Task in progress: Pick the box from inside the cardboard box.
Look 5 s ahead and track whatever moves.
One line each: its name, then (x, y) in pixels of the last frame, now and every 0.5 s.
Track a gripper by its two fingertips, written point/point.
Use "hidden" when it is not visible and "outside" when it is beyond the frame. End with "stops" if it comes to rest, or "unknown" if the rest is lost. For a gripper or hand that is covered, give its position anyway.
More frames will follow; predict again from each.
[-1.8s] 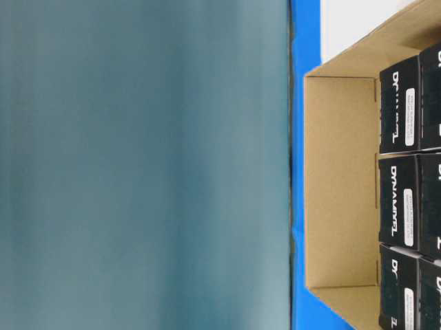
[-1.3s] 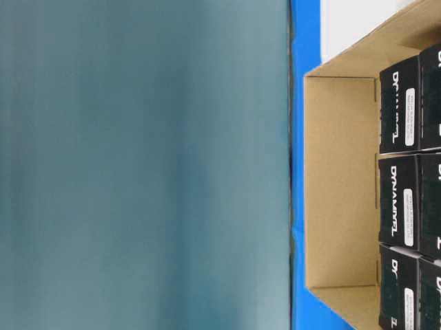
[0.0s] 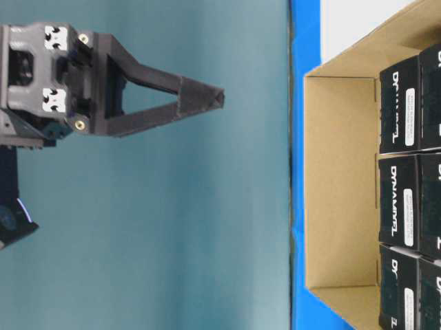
small black Dynamixel box: (422, 105) (422, 105) (422, 105) (422, 105) (422, 105) (419, 105) (405, 106) (390, 107) (389, 108) stops
robot's right gripper: (208, 108)/(208, 108) (251, 116)/(250, 117) (286, 125)/(266, 145) (371, 124)/(333, 137) (406, 131)/(360, 141) (400, 123)/(357, 131) (377, 124)/(342, 130) (364, 128)/(332, 135) (356, 136)/(326, 141) (243, 133)/(237, 137) (42, 97)/(77, 110)

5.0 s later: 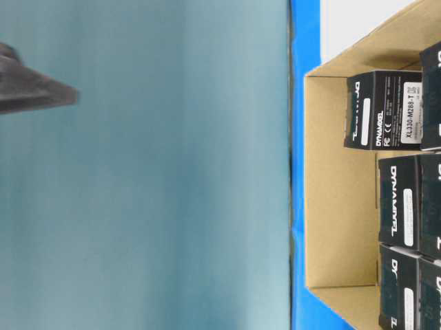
small black Dynamixel box: (386, 110) (386, 110) (386, 110) (386, 110) (386, 110) (386, 110) (384, 111) (382, 111) (295, 104) (109, 82) (103, 51)
robot's right gripper: (38, 97)/(74, 110) outside/(39, 107) (157, 108)/(176, 118) (271, 128)/(264, 130) (328, 125)/(307, 127) (363, 129)/(335, 133) (413, 121)/(373, 128) (405, 119)/(376, 125) (318, 128)/(304, 135) (96, 82)/(112, 93) (41, 48)/(62, 64)

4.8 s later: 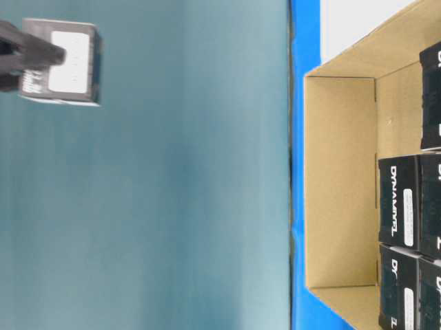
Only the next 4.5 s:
small black Dynamixel box: (61, 63) (169, 34) (276, 5) (341, 4) (356, 5) stops
robot's right gripper: (53, 68)/(72, 81) (124, 0)/(134, 23) outside/(271, 21) outside/(332, 23) (365, 3)/(345, 25) (366, 5)/(347, 24) (366, 10)/(339, 35) (246, 21)/(238, 42) (224, 14)/(221, 36) (223, 15)/(220, 36)

